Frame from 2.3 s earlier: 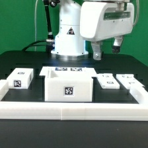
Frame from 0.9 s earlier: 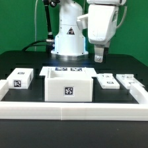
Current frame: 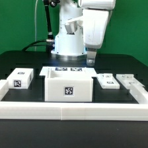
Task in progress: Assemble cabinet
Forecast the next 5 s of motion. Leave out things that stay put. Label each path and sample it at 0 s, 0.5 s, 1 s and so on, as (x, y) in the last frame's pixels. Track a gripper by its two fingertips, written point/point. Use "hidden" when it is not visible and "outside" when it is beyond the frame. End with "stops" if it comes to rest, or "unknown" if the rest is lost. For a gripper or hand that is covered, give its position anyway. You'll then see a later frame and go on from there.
white cabinet body: (69, 85) (69, 85) (69, 85) (69, 85) (69, 85) (69, 85) (70, 85) (69, 84) (70, 85) (78, 90) (90, 94)
gripper: (90, 64)/(89, 57) (87, 66)/(85, 58) (80, 68)/(75, 60) (79, 70)/(75, 61) (76, 74)/(73, 64) (75, 82)/(73, 71) (75, 80)/(73, 74) (74, 77)/(74, 76) (74, 77)/(74, 76) (82, 82)/(82, 81) (94, 86)/(94, 86)

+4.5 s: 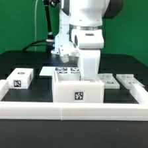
white cabinet body: (78, 90) (90, 94) (97, 95) (106, 96) (113, 96) stops
gripper: (82, 82)/(82, 81) (94, 86)/(94, 86) (97, 87)/(97, 86) (110, 88)/(110, 88) (117, 88)/(117, 87) (118, 90)/(116, 86) (119, 93)/(113, 82) (119, 93)/(113, 81) (120, 72)/(113, 63) (124, 65)/(119, 59) (125, 67)/(121, 60)

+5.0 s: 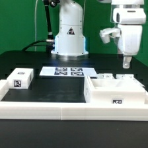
white cabinet door: (130, 82) (130, 82) (130, 82) (130, 82) (130, 82) (130, 81) (129, 79) (126, 73) (120, 70) (114, 68) (113, 69)
gripper: (125, 67)/(121, 60) (128, 69)/(122, 62) (128, 72)/(123, 65) (131, 77)/(125, 70) (129, 80)/(125, 74) (127, 78)/(127, 77) (127, 78)/(127, 77) (126, 72)/(125, 71) (114, 64)/(114, 63) (112, 65)/(112, 64) (111, 65)/(110, 65)

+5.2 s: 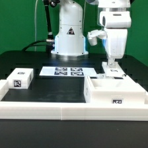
white cabinet door: (113, 70) (113, 70) (113, 71) (113, 71) (113, 71) (113, 73) (114, 75) (115, 76) (121, 81) (124, 84) (124, 85)
gripper: (111, 66)/(110, 65) (111, 66)/(110, 65) (110, 67)/(110, 66) (110, 67)/(110, 67) (109, 66)/(109, 65) (109, 66)/(109, 66) (111, 72)/(111, 71) (111, 72)/(111, 71) (117, 77)/(117, 76) (120, 81)/(119, 80) (120, 81)/(118, 79)

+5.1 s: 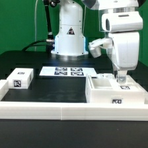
gripper: (121, 82)/(118, 78) (123, 84)/(116, 76) (121, 78)/(115, 70) (112, 61)/(108, 56) (111, 61)/(108, 56) (109, 67)/(106, 62) (109, 74)/(106, 68) (110, 77)/(108, 71) (108, 80)/(106, 73) (107, 79)/(107, 75) (107, 78)/(107, 77)

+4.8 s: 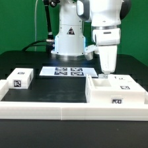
white cabinet door: (108, 81) (108, 81) (105, 71) (103, 71) (100, 71) (99, 71) (99, 72) (99, 73) (100, 75) (101, 76) (102, 78)
gripper: (107, 78)/(107, 77) (107, 78)/(107, 77) (105, 68)/(105, 67) (99, 64)/(99, 63) (98, 65)/(98, 64) (99, 67)/(99, 67) (98, 68)/(98, 67) (98, 68)/(98, 68) (98, 70)/(97, 69) (99, 72)/(99, 72) (99, 72)/(99, 72)

